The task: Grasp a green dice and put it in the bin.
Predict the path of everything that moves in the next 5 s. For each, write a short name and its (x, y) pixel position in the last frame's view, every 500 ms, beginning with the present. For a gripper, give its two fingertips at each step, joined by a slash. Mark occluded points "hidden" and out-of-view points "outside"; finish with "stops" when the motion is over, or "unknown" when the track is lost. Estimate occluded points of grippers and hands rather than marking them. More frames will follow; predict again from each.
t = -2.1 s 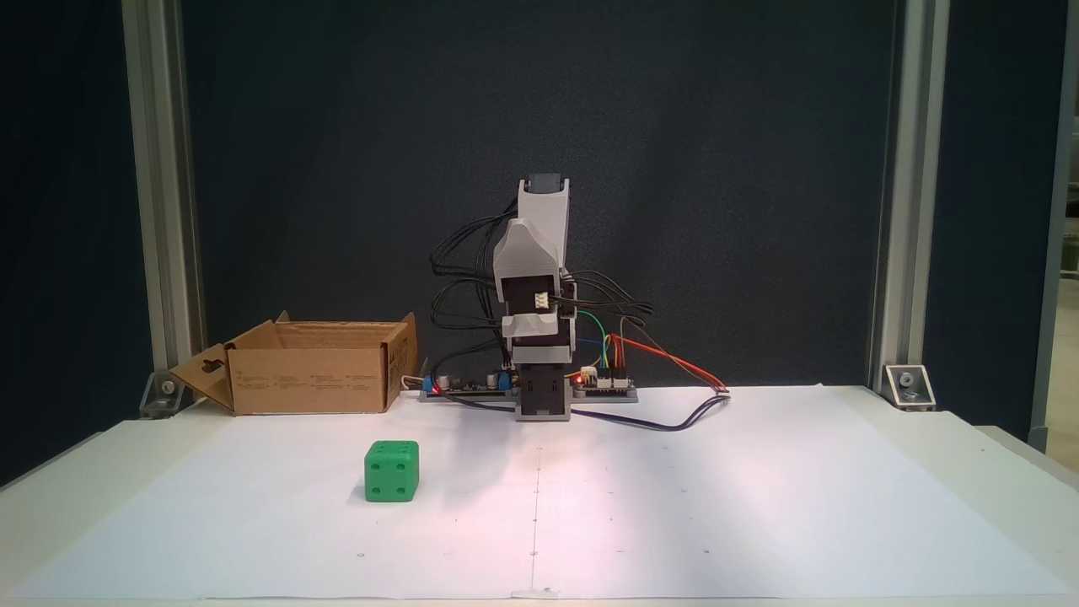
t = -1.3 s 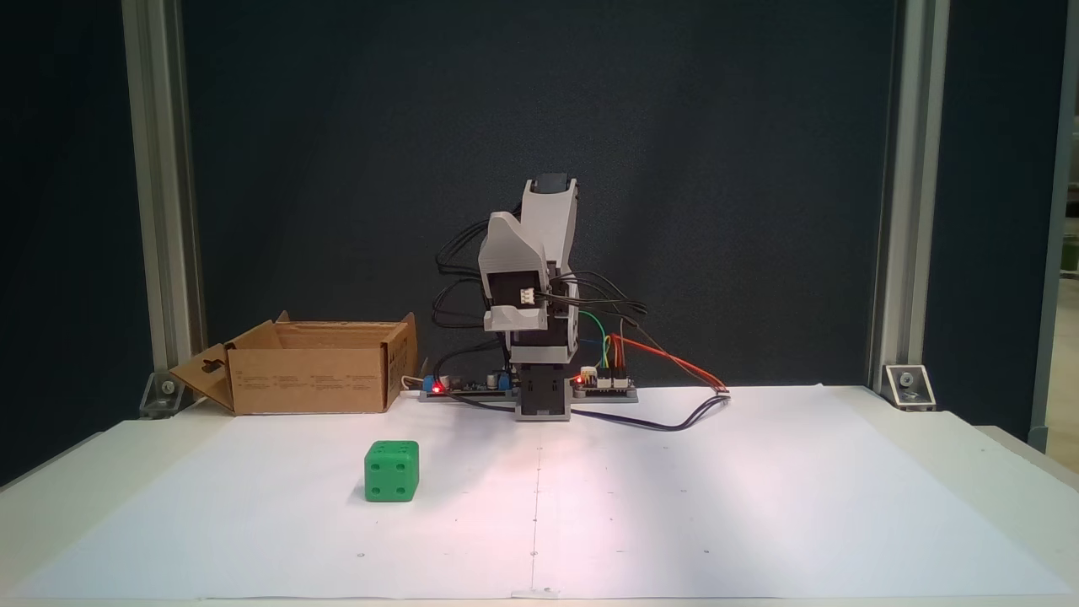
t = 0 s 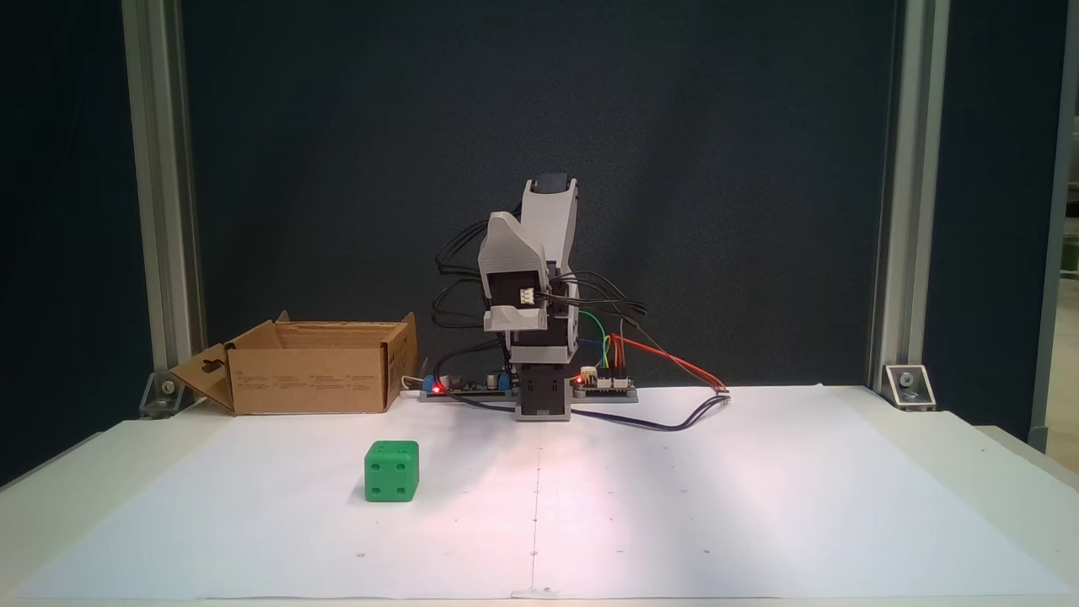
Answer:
gripper: (519, 178)/(520, 242) (520, 178)/(521, 241) (516, 210)/(519, 281) (502, 206)/(510, 284) (496, 220)/(510, 278) (391, 267)/(421, 289) (383, 318)/(397, 325) (384, 337)/(396, 340) (367, 373)/(383, 371) (368, 415)/(383, 409) (357, 442)/(375, 436)

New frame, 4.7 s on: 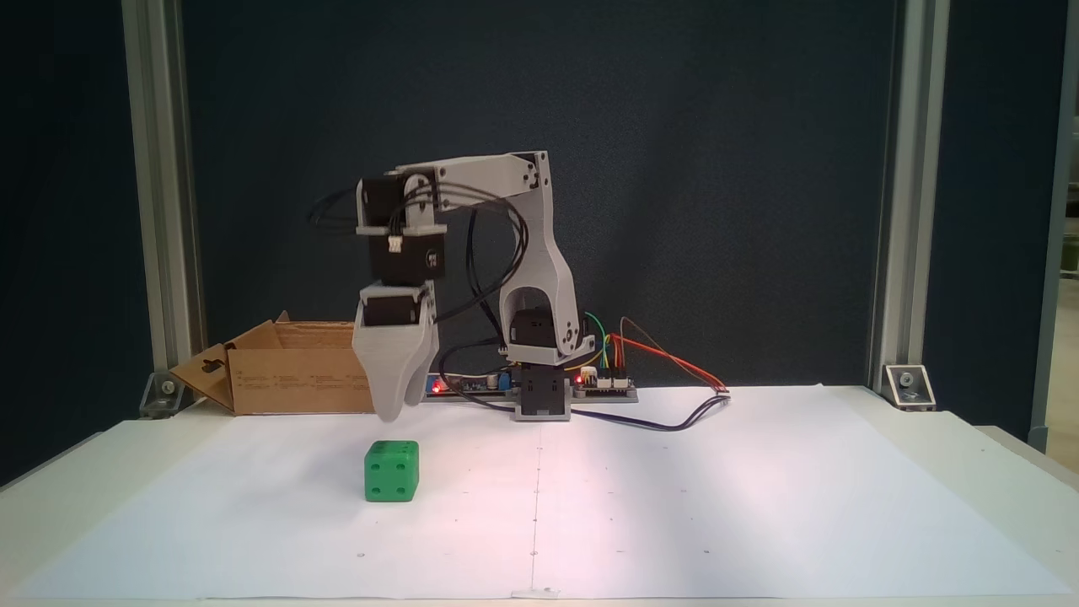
green dice: (391, 470) (391, 470) (391, 470) (391, 470) (393, 469) (394, 465) (432, 273) (341, 260) (339, 317) hidden hidden
gripper: (366, 432)/(382, 425) (354, 442)/(372, 436) (353, 458)/(370, 453) (351, 486)/(368, 478) (355, 519)/(370, 506) (361, 513)/(368, 507) (375, 277)/(391, 292) (263, 257)/(291, 270) (278, 325)/(302, 332) (242, 339)/(287, 352) (156, 124)/(181, 183)

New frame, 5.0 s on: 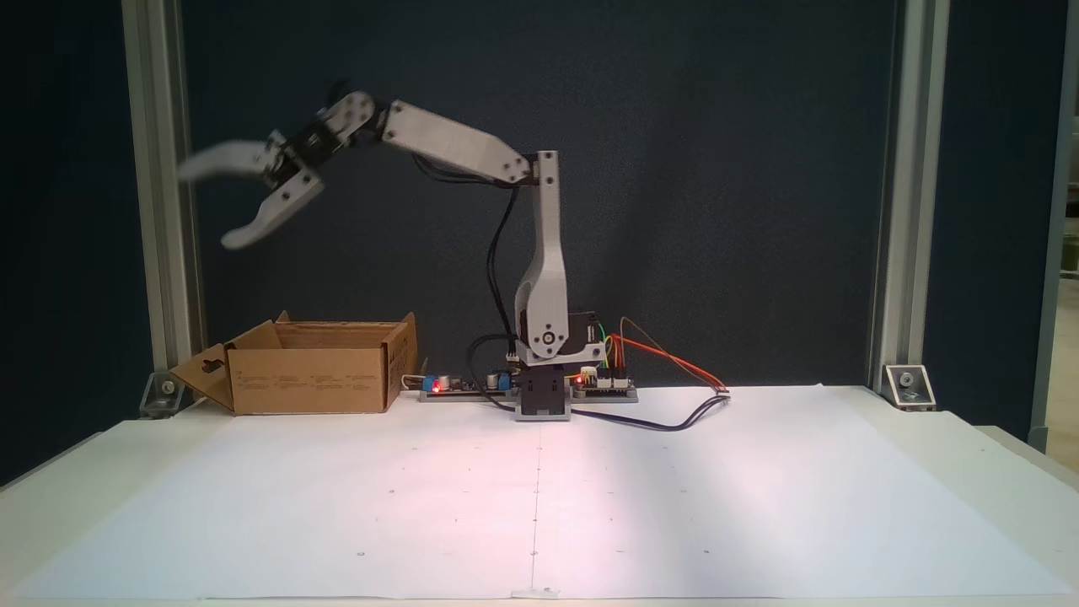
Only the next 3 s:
gripper: (156, 124)/(181, 183) (351, 94)/(382, 178) (511, 189)/(525, 266) (520, 211)/(532, 287) (526, 219)/(535, 290) (528, 172)/(534, 231) (528, 172)/(534, 231)

